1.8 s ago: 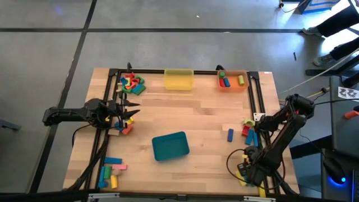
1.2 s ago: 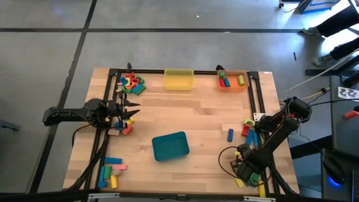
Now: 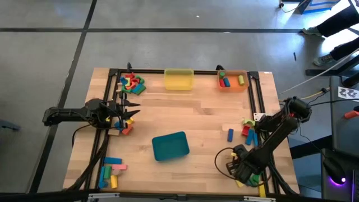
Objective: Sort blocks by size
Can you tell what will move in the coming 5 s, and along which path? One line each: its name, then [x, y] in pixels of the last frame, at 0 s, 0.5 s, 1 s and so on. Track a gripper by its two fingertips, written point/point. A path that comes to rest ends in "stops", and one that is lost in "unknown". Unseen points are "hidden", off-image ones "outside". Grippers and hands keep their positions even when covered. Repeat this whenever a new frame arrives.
robot's left gripper: [140, 106]/[140, 110] [140, 106]/[140, 110] [140, 106]/[140, 111] [140, 106]/[140, 110] [140, 106]/[140, 110] [141, 106]/[142, 110] [145, 103]/[146, 107] [153, 117]/[152, 121] [154, 146]/[152, 150] [145, 147]/[140, 157] [125, 158]/[123, 168]
robot's right gripper: [237, 166]/[242, 164] [224, 143]/[228, 141] [222, 103]/[226, 100] [226, 80]/[230, 77] [224, 80]/[229, 78] [215, 81]/[223, 77] [200, 100]/[206, 92] [196, 115]/[202, 107] [194, 133]/[197, 124] [190, 136]/[193, 127] [190, 136]/[193, 127]

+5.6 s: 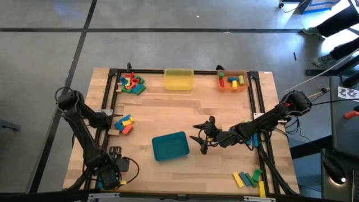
natural wood cylinder: hidden hidden hidden hidden [144, 142] [153, 132] [165, 123] [176, 122] [176, 122] [182, 112] [192, 98]
robot's left gripper: [119, 164]/[117, 175] [119, 166]/[116, 176] [118, 169]/[117, 173] [120, 166]/[118, 171] [139, 141]/[138, 146] [151, 128]/[151, 133] [164, 120]/[163, 125] [173, 119]/[173, 124] [174, 119]/[174, 124] [167, 110]/[167, 120] [151, 107]/[153, 116]
robot's right gripper: [190, 136]/[193, 127] [190, 136]/[193, 127] [190, 136]/[193, 127] [190, 137]/[193, 127] [190, 135]/[193, 125] [190, 132]/[194, 123] [183, 129]/[186, 119] [176, 126]/[178, 115] [176, 125]/[176, 119] [178, 117]/[180, 112] [205, 86]/[209, 82]

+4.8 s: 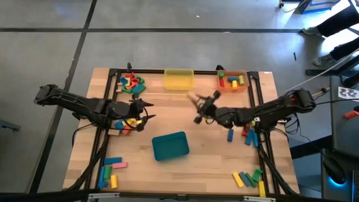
natural wood cylinder: [192, 98] hidden hidden hidden hidden [226, 84] stops
robot's left gripper: [153, 106]/[155, 115] [151, 108]/[153, 117] [152, 109]/[154, 117] [152, 109]/[153, 118] [152, 109]/[153, 118] [152, 116]/[152, 126] [148, 140]/[145, 149] [134, 165]/[127, 173] [123, 176]/[115, 182] [119, 178]/[110, 184] [121, 178]/[118, 180]
robot's right gripper: [193, 98]/[197, 94] [218, 79]/[222, 76] [227, 80]/[231, 79] [227, 82]/[232, 80] [218, 82]/[226, 78] [197, 110]/[202, 101] [186, 128]/[190, 118] [184, 137]/[187, 126] stops

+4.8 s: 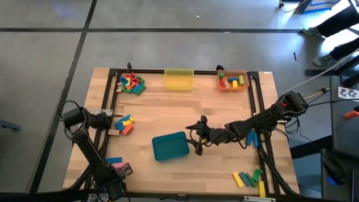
yellow cylinder: hidden hidden [147, 149] [165, 133] [174, 121] [176, 117] [182, 111] [193, 100] [204, 90] hidden hidden
robot's left gripper: [120, 178]/[115, 181] [129, 170]/[126, 174] [149, 145]/[147, 149] [170, 129]/[169, 133] [177, 117]/[177, 122] [177, 114]/[177, 119] [177, 114]/[177, 119] [172, 109]/[173, 120] [162, 108]/[164, 118] stops
robot's right gripper: [183, 139]/[186, 128] [183, 139]/[186, 128] [183, 137]/[186, 126] [177, 135]/[179, 123] [174, 126]/[176, 114] [173, 122]/[174, 109] [171, 119]/[172, 112] [175, 114]/[176, 108] [200, 88]/[203, 83] [221, 74]/[225, 70] [228, 75]/[232, 73]

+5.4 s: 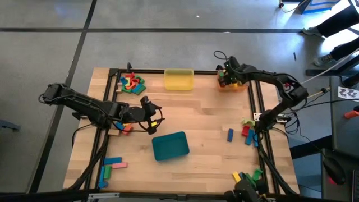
pink rectangular block: [119, 165] [119, 165] [119, 165] [119, 165] [119, 165] hidden [120, 165] [122, 165] [127, 165] stops
robot's left gripper: [162, 108]/[165, 118] [162, 109]/[165, 118] [164, 116]/[165, 126] [159, 134]/[158, 145] [134, 151]/[138, 161] [112, 162]/[119, 170] [107, 167]/[114, 174] [108, 168]/[115, 175] [111, 169]/[116, 177] [115, 170]/[117, 174] [116, 171]/[118, 174]
robot's right gripper: [227, 80]/[232, 79] [221, 79]/[228, 76] [199, 100]/[203, 92] [190, 126]/[191, 116] [183, 141]/[184, 130] [182, 149]/[182, 138] [182, 152]/[182, 142] stops

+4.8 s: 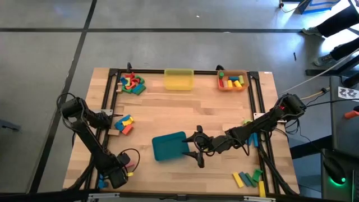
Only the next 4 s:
green cylinder: hidden hidden hidden [176, 126] [180, 121] [181, 121] [197, 101] hidden hidden
robot's left gripper: [115, 170]/[117, 174] [124, 170]/[125, 174] [154, 139]/[155, 144] [177, 124]/[177, 129] [182, 118]/[182, 123] [182, 117]/[182, 123] [157, 108]/[158, 117] [156, 119]/[157, 127] [156, 122]/[157, 130]
robot's right gripper: [181, 152]/[182, 142] [181, 153]/[181, 142] [181, 150]/[181, 139] [180, 139]/[183, 129] [176, 130]/[178, 119] [176, 124]/[177, 118] [194, 101]/[197, 96] [219, 79]/[223, 76] [228, 75]/[233, 74]

